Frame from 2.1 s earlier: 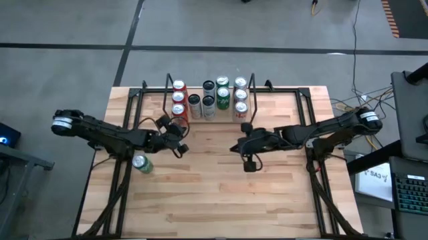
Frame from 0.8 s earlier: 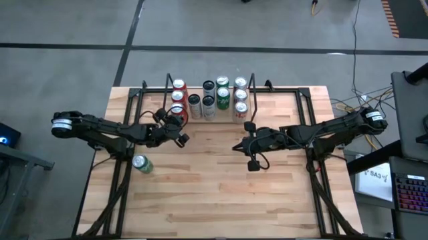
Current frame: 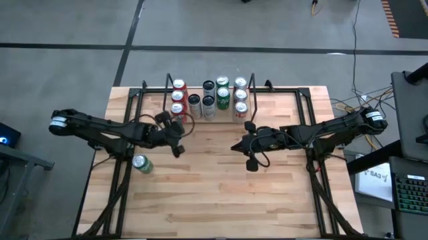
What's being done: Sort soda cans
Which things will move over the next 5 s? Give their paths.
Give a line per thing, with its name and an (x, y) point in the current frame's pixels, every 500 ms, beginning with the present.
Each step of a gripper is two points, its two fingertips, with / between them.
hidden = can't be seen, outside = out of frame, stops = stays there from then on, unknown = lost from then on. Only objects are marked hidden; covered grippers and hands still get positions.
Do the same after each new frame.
robot's left gripper: (184, 128)/(184, 128) (177, 121)/(177, 121) (176, 116)/(176, 116) (180, 122)/(180, 122) (171, 134)/(171, 134) (154, 147)/(154, 147) (142, 160)/(146, 165) (134, 153)/(145, 165) (134, 154)/(145, 165) (139, 158)/(149, 169) (162, 162)/(166, 174)
robot's right gripper: (231, 148)/(231, 148) (231, 149)/(231, 149) (231, 149)/(231, 149) (231, 149)/(231, 149) (230, 149)/(230, 148) (227, 156)/(227, 156) (223, 162)/(223, 162) stops

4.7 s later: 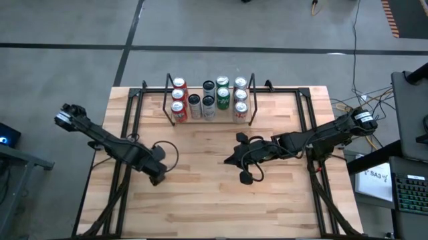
robot's left gripper: (150, 162)/(157, 173) (172, 164)/(173, 177) (184, 165)/(181, 178) (185, 162)/(181, 177) (186, 162)/(181, 177) (187, 158)/(182, 176) (178, 153)/(180, 172) (171, 166)/(173, 179) (172, 165)/(173, 168) (174, 165)/(174, 165) (175, 163)/(175, 163)
robot's right gripper: (224, 162)/(224, 162) (224, 162)/(224, 162) (223, 164)/(223, 164) (222, 165)/(222, 165) (222, 165)/(222, 165) (222, 165)/(222, 165) (216, 165)/(216, 165) (203, 159)/(203, 159) (192, 164)/(192, 162) (199, 171)/(199, 158) (191, 172)/(192, 157)

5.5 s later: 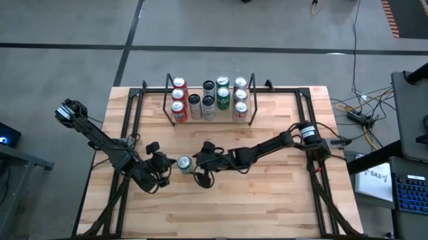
green soda can: (185, 165) (187, 166) (187, 166) (188, 166) (191, 164) (200, 152) (217, 132) (224, 122) stops
robot's left gripper: (176, 161)/(176, 161) (178, 161)/(178, 161) (178, 161)/(178, 161) (179, 159)/(179, 159) (180, 156)/(180, 156) (177, 162)/(177, 162) (179, 152)/(179, 152) (188, 140)/(188, 140) (197, 146)/(197, 146) (201, 144)/(201, 144) (202, 141)/(202, 141)
robot's right gripper: (190, 171)/(192, 157) (186, 173)/(188, 158) (186, 172)/(187, 158) (186, 171)/(187, 159) (188, 170)/(189, 158) (199, 159)/(200, 146) (215, 137)/(218, 126) (221, 124)/(227, 115) (221, 124)/(227, 115) (221, 121)/(228, 112) (221, 119)/(228, 111)

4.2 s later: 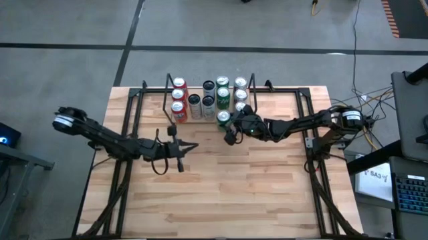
robot's left gripper: (198, 145)/(198, 145) (203, 144)/(203, 144) (202, 141)/(202, 141) (202, 142)/(202, 142) (207, 145)/(207, 145) (218, 136)/(218, 136) (223, 132)/(223, 132) (224, 127)/(224, 127) stops

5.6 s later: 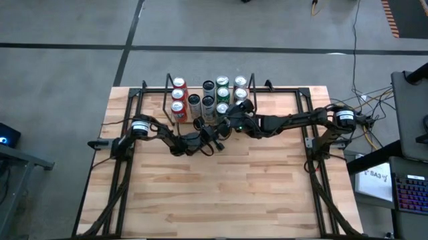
robot's left gripper: (224, 124)/(224, 124) (222, 126)/(222, 126) (213, 131)/(213, 131) (197, 132)/(197, 132) (186, 126)/(186, 126) (187, 126)/(187, 126) (187, 127)/(187, 127) (187, 127)/(187, 127) (187, 129)/(187, 129) (178, 124)/(178, 124) (189, 104)/(189, 104)
robot's right gripper: (219, 115)/(229, 106) (221, 114)/(230, 104) (217, 112)/(224, 102) (222, 106)/(222, 106) (220, 108)/(220, 108) (222, 107)/(222, 106) (223, 106)/(223, 106) (223, 105)/(223, 105) (224, 99)/(224, 99) (225, 94)/(225, 94) (227, 96)/(227, 96)

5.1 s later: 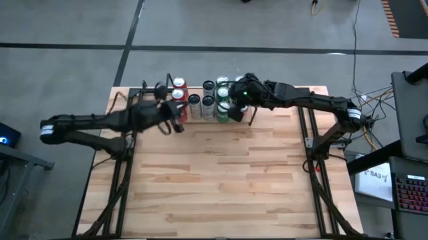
robot's left gripper: (189, 102)/(189, 102) (191, 89)/(191, 89) (196, 89)/(196, 89) (195, 93)/(195, 93) (194, 95)/(194, 95) (185, 105)/(185, 105) (169, 132)/(169, 132) (163, 138)/(163, 138) (166, 138)/(166, 138) stops
robot's right gripper: (230, 96)/(230, 96) (239, 99)/(239, 99) (243, 104)/(243, 104) (244, 105)/(244, 105) (244, 105)/(244, 105) (239, 118)/(239, 118) (245, 131)/(245, 131) (251, 133)/(251, 133) (259, 134)/(259, 134) (269, 136)/(269, 136) (272, 137)/(272, 137)

